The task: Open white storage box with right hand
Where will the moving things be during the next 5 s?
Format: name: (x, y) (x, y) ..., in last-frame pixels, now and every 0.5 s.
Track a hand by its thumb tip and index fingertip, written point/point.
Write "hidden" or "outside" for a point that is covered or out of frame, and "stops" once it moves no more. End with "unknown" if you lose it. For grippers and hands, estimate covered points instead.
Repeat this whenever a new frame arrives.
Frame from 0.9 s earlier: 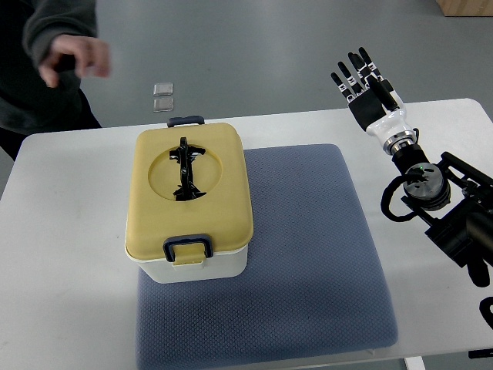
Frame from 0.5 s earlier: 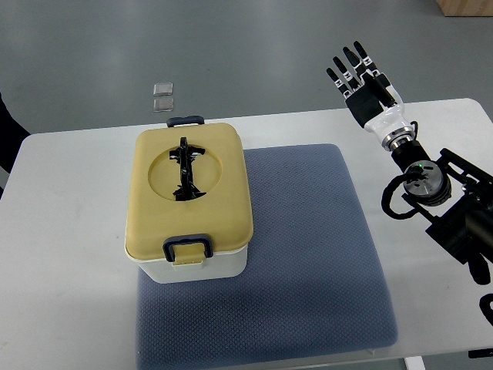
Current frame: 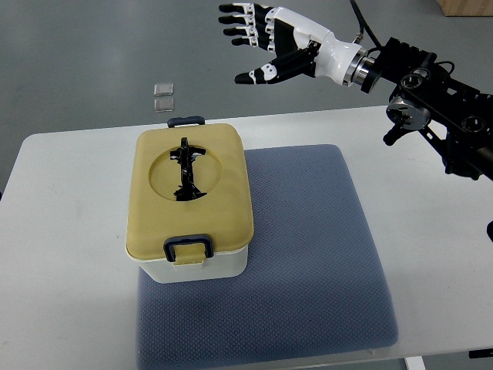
yellow lid with black handle: (190, 190) (190, 190) (190, 190) (190, 190) (188, 190) (179, 186) (192, 163) (271, 133) (344, 161) (322, 204) (310, 216)
white and black robot hand: (236, 79)/(232, 42) (255, 132)/(192, 91) (228, 146)/(164, 106) (205, 165)/(140, 126) (190, 167)/(126, 137) (181, 157)/(145, 154) (203, 129)/(169, 127) (288, 98)/(255, 94) (357, 131)/(326, 128) (333, 176)/(304, 174) outside

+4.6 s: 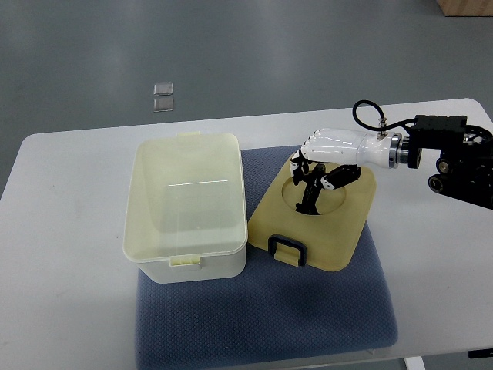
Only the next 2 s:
yellow lid with black handle: (313, 212) (309, 216) (304, 221) stops
white and black robot hand: (324, 184)/(296, 183) outside outside (396, 44)/(377, 14) (385, 65)/(362, 34)

